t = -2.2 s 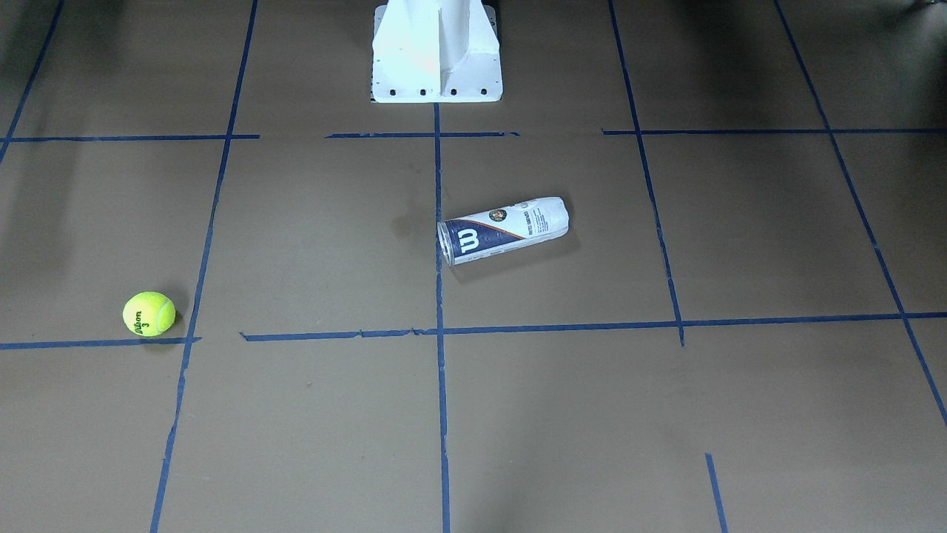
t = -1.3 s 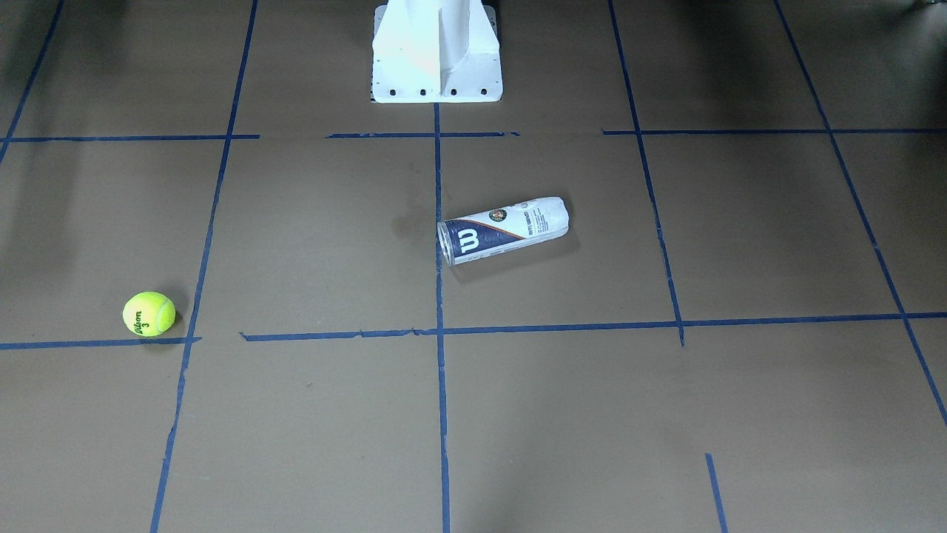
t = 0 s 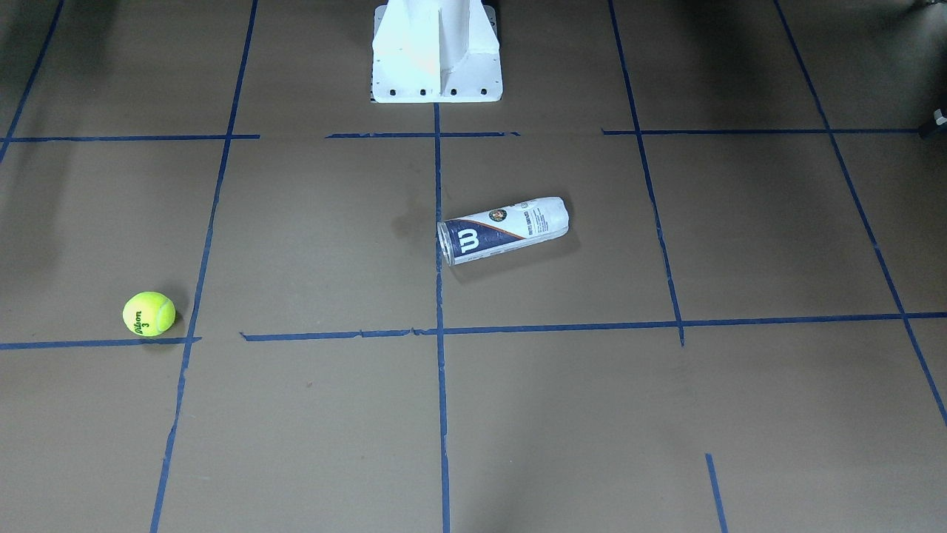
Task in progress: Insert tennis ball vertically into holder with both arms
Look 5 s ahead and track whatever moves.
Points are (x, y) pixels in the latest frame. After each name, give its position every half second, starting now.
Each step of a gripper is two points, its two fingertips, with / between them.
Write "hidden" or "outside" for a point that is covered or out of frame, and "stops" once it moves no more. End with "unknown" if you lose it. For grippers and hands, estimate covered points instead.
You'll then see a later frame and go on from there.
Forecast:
robot's left gripper: outside/(924, 137) (896, 191)/(849, 153) (764, 232)/(723, 184) (584, 233)/(553, 187) (483, 221)/(461, 178) (461, 256)/(447, 214) (467, 264)/(455, 223) (467, 251)/(452, 213) stops

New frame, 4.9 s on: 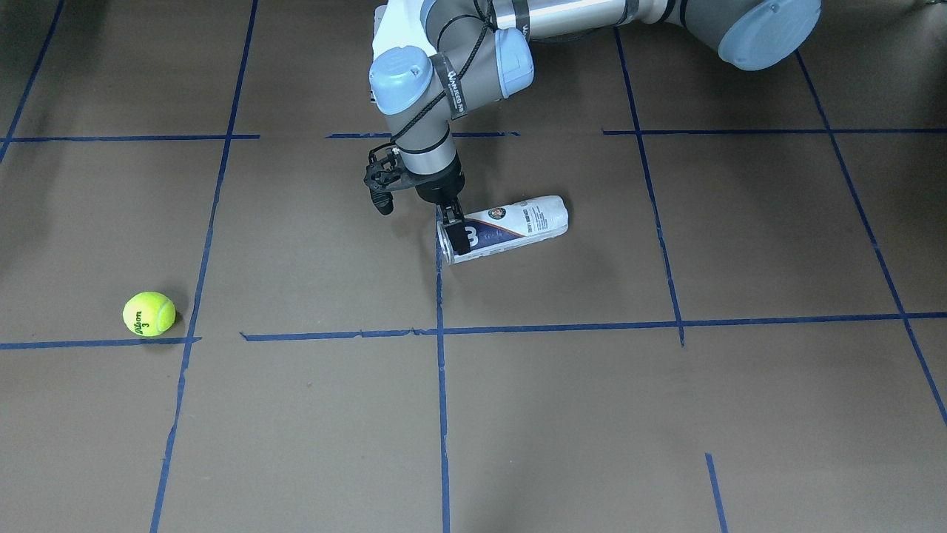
tennis ball can: (503, 228) (505, 231) (505, 231) (505, 231) (499, 225) (490, 215) (449, 190) (418, 172) (422, 179) (426, 186) (429, 190)
robot's left gripper: (465, 254)/(454, 217) (469, 260)/(459, 225) (473, 263)/(464, 227) (474, 262)/(465, 230) (471, 260)/(464, 235) (455, 243)/(449, 218) (426, 210)/(417, 186) (394, 175)/(379, 146) (401, 175)/(385, 142) (418, 193)/(404, 160) (428, 195)/(414, 163)
robot's right gripper: outside outside outside outside outside outside outside outside outside (42, 218)/outside (97, 243)/(30, 254)

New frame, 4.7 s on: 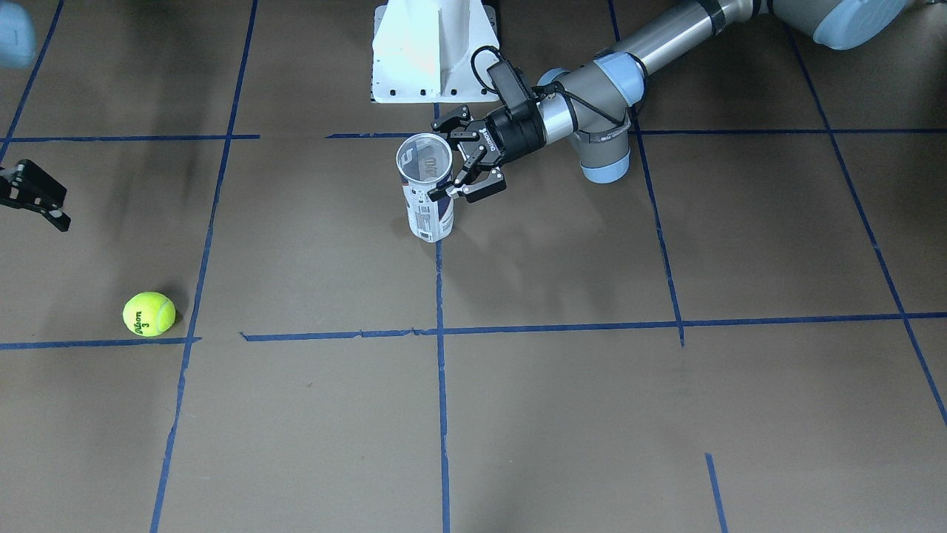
yellow tennis ball: (149, 314) (149, 314) (149, 314) (152, 314) (154, 314) (226, 269) (301, 221) (373, 172) (421, 139) (424, 168) (427, 197)
robot's right gripper: (66, 227)/outside (121, 258)/(55, 269) (161, 299)/(97, 307) (183, 314)/(122, 322) (182, 317)/(133, 323) (187, 317)/(142, 323) (278, 264)/(235, 267) (412, 169)/(370, 173) (450, 140)/(409, 144) (449, 144)/(408, 148) (460, 139)/(403, 144)

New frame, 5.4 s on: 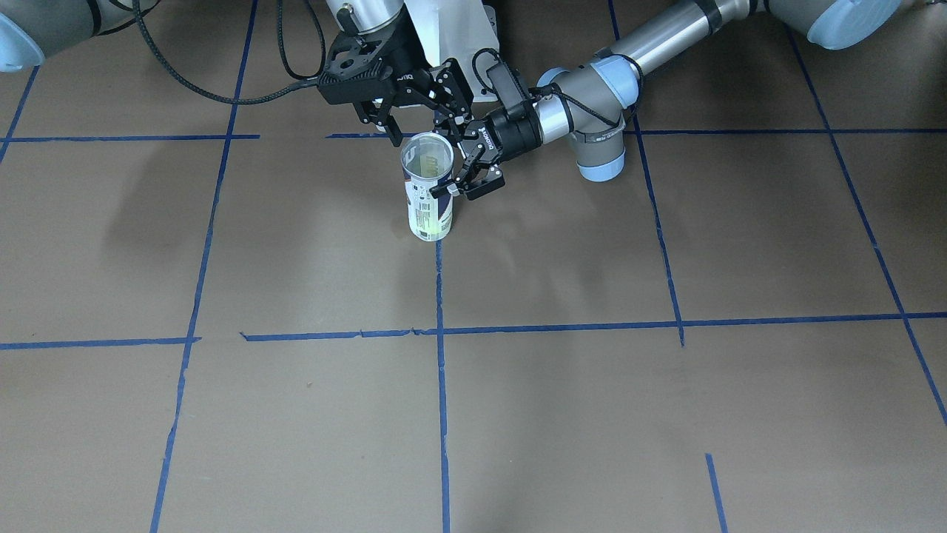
yellow tennis ball: hidden hidden hidden hidden hidden hidden hidden hidden hidden (208, 200) (297, 174)
robot's right gripper: (458, 139)/(401, 145) (347, 194)/(288, 195) (100, 292)/(25, 295) outside outside outside outside outside (23, 351)/outside (259, 177)/(216, 181) (394, 128)/(353, 133)

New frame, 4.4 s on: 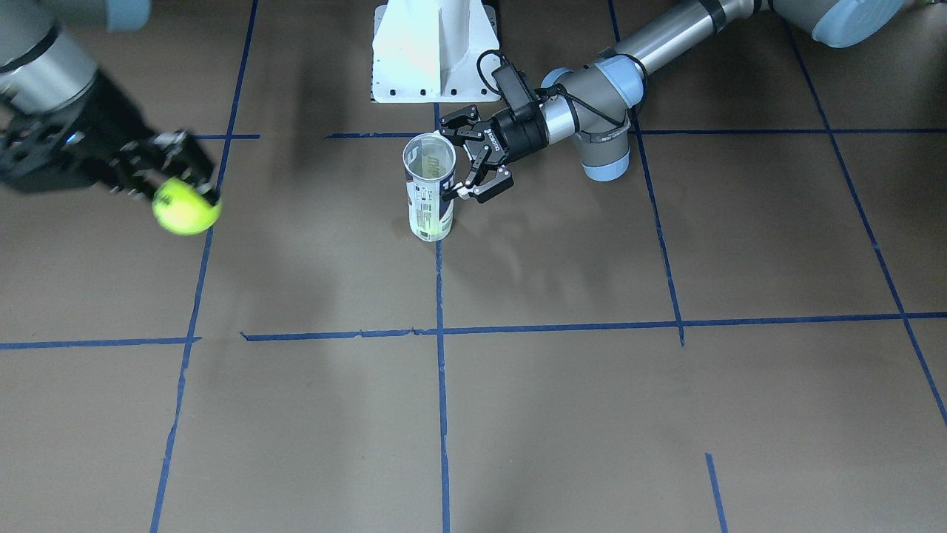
yellow tennis ball: (186, 206) (275, 181) (364, 155) (427, 147) (428, 179) (429, 191) stops
robot's left gripper: (438, 197)/(420, 156) (439, 197)/(420, 155) (439, 197)/(420, 154) (439, 197)/(420, 155) (436, 191)/(417, 148) (456, 186)/(436, 144) (499, 178)/(478, 136) (519, 185)/(489, 142) (567, 251)/(521, 208) (669, 342)/(605, 309) (867, 385)/(792, 369)
robot's right gripper: (209, 209)/(165, 214) (371, 131)/(330, 136) (435, 133)/(394, 137) (453, 138)/(412, 142) (460, 134)/(402, 139) (459, 133)/(400, 139) (429, 148)/(369, 151) (365, 184)/(306, 180) (249, 236)/(183, 237) (103, 290)/(24, 298) outside

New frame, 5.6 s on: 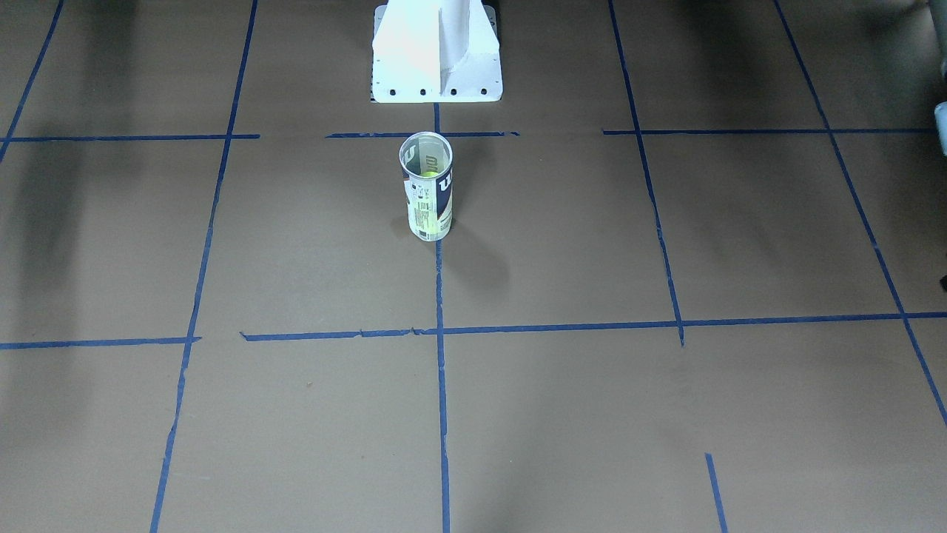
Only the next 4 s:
robot's left gripper: outside outside outside outside outside outside outside outside outside/(946, 156)

